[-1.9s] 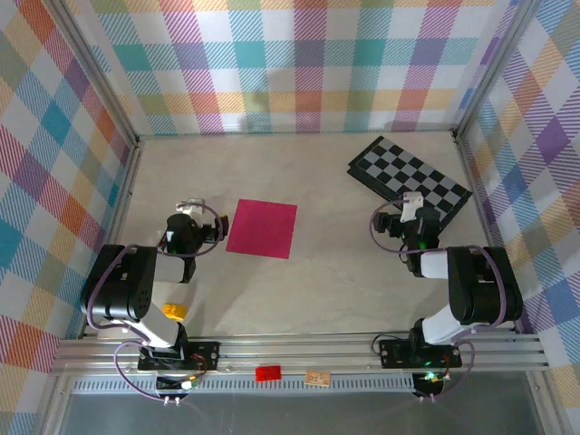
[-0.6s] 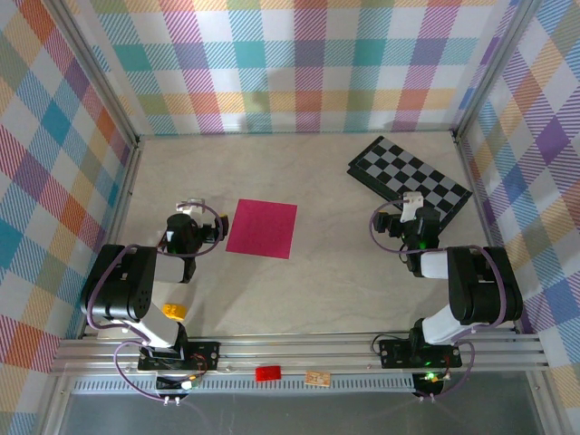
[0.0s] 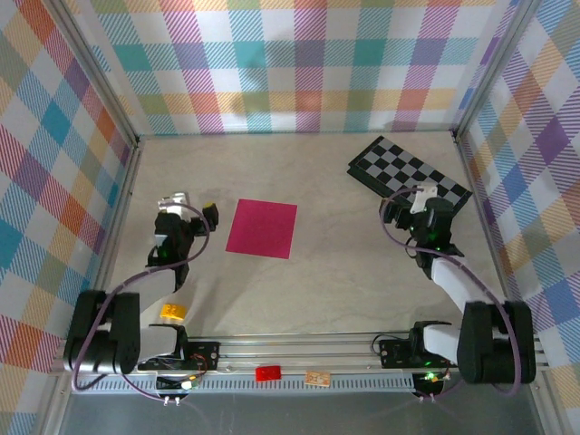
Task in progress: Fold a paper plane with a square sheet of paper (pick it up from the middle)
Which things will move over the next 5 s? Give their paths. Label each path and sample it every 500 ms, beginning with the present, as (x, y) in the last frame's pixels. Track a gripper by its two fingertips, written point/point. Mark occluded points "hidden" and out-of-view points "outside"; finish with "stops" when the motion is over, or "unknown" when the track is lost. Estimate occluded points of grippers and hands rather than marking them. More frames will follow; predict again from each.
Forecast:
red square paper: (262, 228) (262, 228) (263, 230) (269, 239) (273, 248) stops
robot's left gripper: (176, 207)/(208, 204) (211, 207)/(233, 199) (253, 220)/(277, 215) (252, 227)/(277, 221) (264, 243)/(293, 240) (261, 243)/(291, 246) (256, 248)/(286, 252) stops
robot's right gripper: (388, 202)/(419, 202) (368, 210)/(389, 219) (365, 219)/(382, 232) (372, 223)/(390, 240) (374, 228)/(394, 245) (355, 221)/(375, 236) (352, 229)/(374, 241) (351, 234)/(374, 246) stops

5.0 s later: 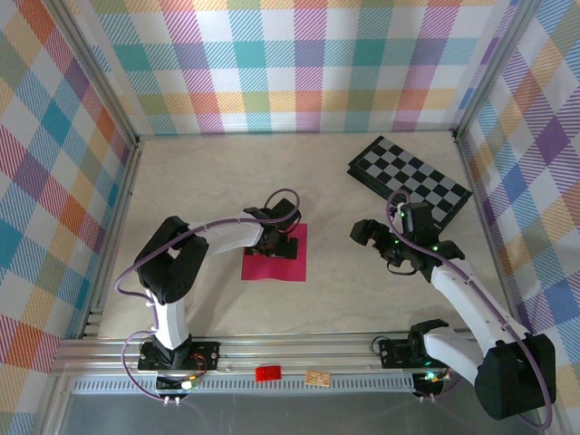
red square paper: (275, 252) (276, 251) (285, 255) (303, 244) (313, 246) (306, 251) (299, 254) (293, 254) stops
robot's left gripper: (258, 249)/(287, 253) (263, 249)/(283, 251) (277, 252)/(286, 253) (297, 244)/(303, 243) (307, 245)/(312, 242) (297, 254)/(304, 251) (282, 255)/(297, 252) (271, 255)/(287, 254) (266, 255)/(281, 255) stops
robot's right gripper: (354, 235)/(378, 247) (354, 236)/(379, 249) (358, 236)/(382, 250) (364, 234)/(390, 248) (362, 231)/(387, 247) (356, 232)/(379, 247) (346, 233)/(367, 246) (328, 248)/(346, 256) (319, 251)/(335, 258) (315, 257)/(325, 261) (314, 256)/(320, 260)

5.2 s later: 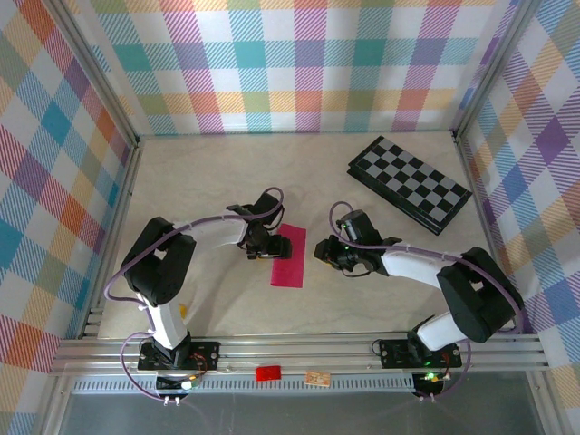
robot's right gripper: (315, 255)/(320, 258) (306, 252)/(307, 253) (316, 255)/(319, 256) (316, 255)/(320, 256) (317, 256)/(321, 258) (317, 256)/(321, 258) (317, 256)/(321, 258) (313, 255)/(316, 256) (303, 255)/(303, 256) (297, 257)/(298, 257) (296, 258)/(296, 258)

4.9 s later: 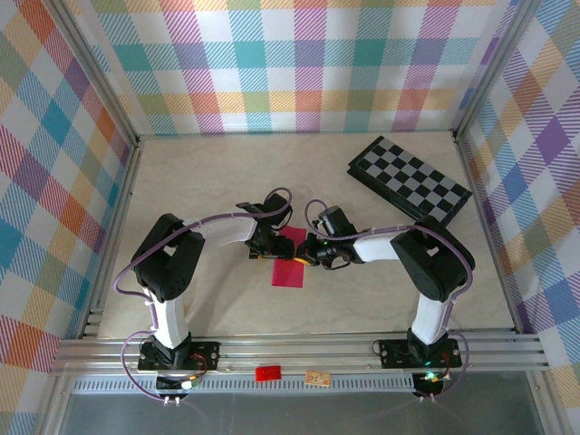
red square paper: (289, 256) (290, 257) (299, 259) (310, 261) stops
robot's left gripper: (263, 258)/(284, 260) (263, 258)/(284, 260) (269, 253)/(291, 253) (301, 245)/(301, 245) (308, 251)/(308, 251) (300, 261)/(300, 261) (299, 258)/(299, 258) (299, 253)/(299, 253) (298, 247)/(298, 247) (297, 246)/(297, 246) (288, 235)/(288, 235)
robot's right gripper: (296, 258)/(296, 258) (297, 259)/(297, 260) (309, 262)/(309, 262) (317, 263)/(318, 263) stops

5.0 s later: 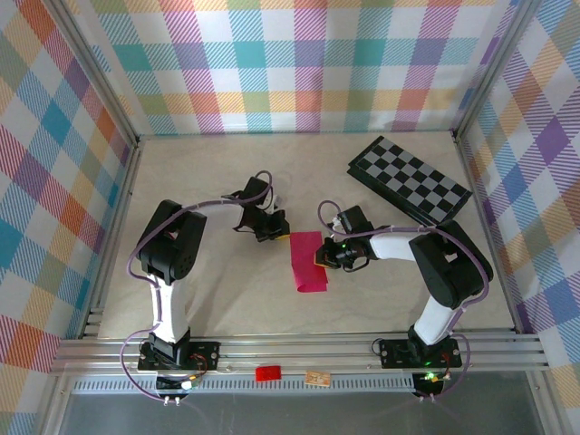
robot's left gripper: (287, 234)/(287, 234) (294, 226)/(294, 226) (299, 238)/(299, 238) (292, 229)/(292, 229) (292, 234)/(292, 234) (301, 262)/(301, 262) (297, 264)/(297, 264) (301, 268)/(301, 268) (295, 272)/(295, 272) (303, 275)/(303, 275) (296, 285)/(296, 285)

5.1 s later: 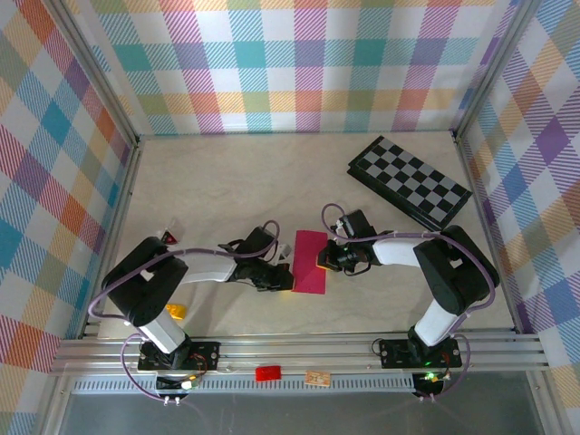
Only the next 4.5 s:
robot's left gripper: (293, 287)/(293, 287) (309, 264)/(309, 264) (299, 280)/(300, 280) (298, 279)/(298, 279) (297, 288)/(297, 288) (288, 288)/(288, 288) (304, 269)/(304, 269) (293, 282)/(293, 282) (297, 278)/(297, 278) (296, 293)/(296, 293)

